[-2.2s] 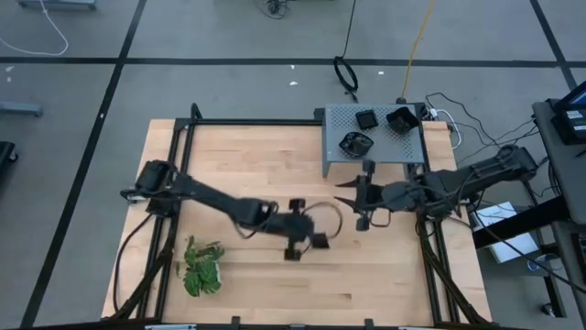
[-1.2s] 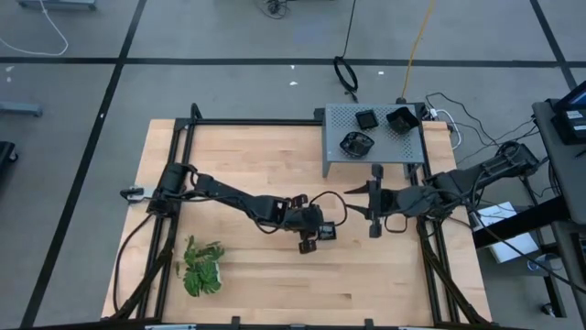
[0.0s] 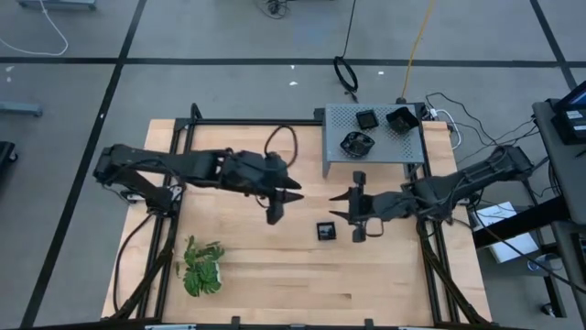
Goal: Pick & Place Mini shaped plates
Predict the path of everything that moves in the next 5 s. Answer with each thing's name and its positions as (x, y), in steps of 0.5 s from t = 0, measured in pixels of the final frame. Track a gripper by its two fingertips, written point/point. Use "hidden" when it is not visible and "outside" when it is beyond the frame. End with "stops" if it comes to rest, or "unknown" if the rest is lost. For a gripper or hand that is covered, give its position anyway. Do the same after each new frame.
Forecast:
small black square plate: (326, 231) (326, 231) (326, 231) (326, 231) (326, 231) (326, 231) (323, 231) (322, 223) (332, 185) (354, 138) (367, 117)
robot's left gripper: (302, 188)/(303, 197) (295, 186)/(296, 194) (284, 187)/(287, 194) (273, 173)/(276, 180) (273, 170)/(276, 177) (272, 166)/(276, 173) (272, 166)/(276, 173) (272, 166)/(276, 173) (272, 166)/(276, 173) (268, 151)/(271, 159) (236, 105)/(242, 113)
robot's right gripper: (330, 211)/(330, 201) (321, 214)/(322, 205) (338, 213)/(340, 205) (330, 221)/(331, 213) (326, 218)/(327, 210) (326, 224)/(327, 217) (325, 227)/(326, 222) (323, 224)/(323, 224) (332, 192)/(332, 192) (362, 135)/(362, 135) (372, 119)/(372, 119)

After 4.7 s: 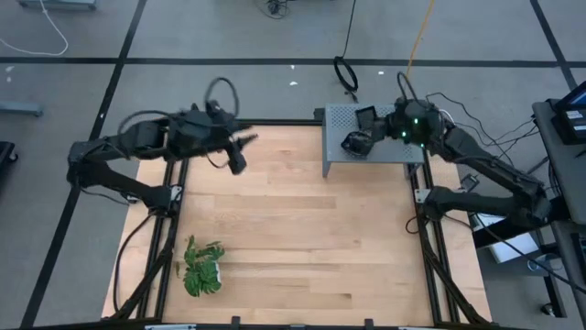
robot's left gripper: (254, 128)/(258, 136) (230, 101)/(236, 108) (226, 96)/(232, 103) (226, 96)/(232, 103) (225, 95)/(232, 102) (219, 90)/(226, 97) (182, 81)/(190, 87) (162, 102)/(167, 108) (204, 118)/(208, 124) (186, 123)/(189, 127) (209, 138)/(211, 142)
robot's right gripper: (373, 120)/(373, 120) (375, 116)/(375, 116) (377, 115)/(377, 115) (376, 112)/(376, 112) (374, 114)/(374, 114) (374, 109)/(381, 106) (403, 105)/(410, 100) (421, 120)/(428, 114) (409, 126)/(412, 122) (401, 128)/(402, 125) (393, 133)/(396, 130)

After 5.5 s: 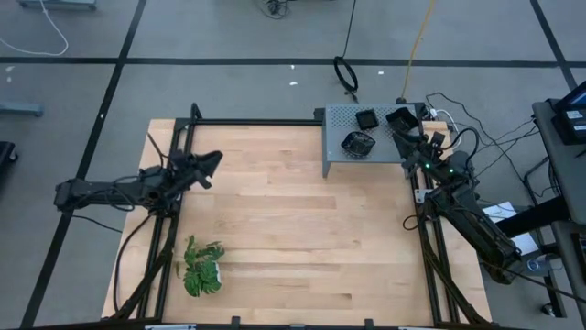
robot's right gripper: (393, 133)/(395, 130) (393, 134)/(395, 130) (392, 134)/(395, 130) (393, 134)/(395, 130) (394, 140)/(395, 135) (387, 155)/(386, 149) (385, 160)/(384, 154) stops

